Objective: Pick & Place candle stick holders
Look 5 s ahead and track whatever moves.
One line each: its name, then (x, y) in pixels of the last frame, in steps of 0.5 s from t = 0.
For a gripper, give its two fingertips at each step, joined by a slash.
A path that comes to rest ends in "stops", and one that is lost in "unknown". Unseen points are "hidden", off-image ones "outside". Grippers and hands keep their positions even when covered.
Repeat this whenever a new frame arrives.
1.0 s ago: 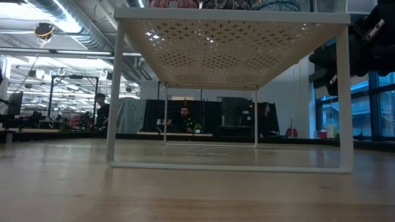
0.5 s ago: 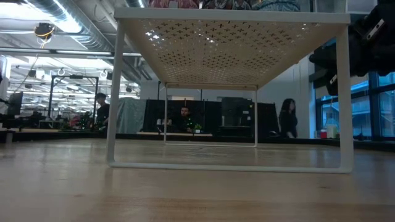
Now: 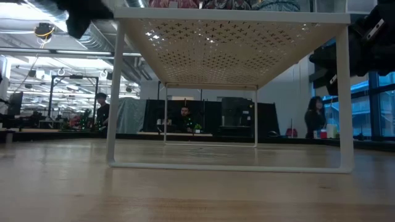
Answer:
left gripper: (114, 17)/(78, 39) (118, 26)/(86, 46) (98, 36)/(73, 67) (96, 43)/(79, 77) (101, 48)/(82, 79) (104, 51)/(82, 81) (106, 53)/(80, 83) stops

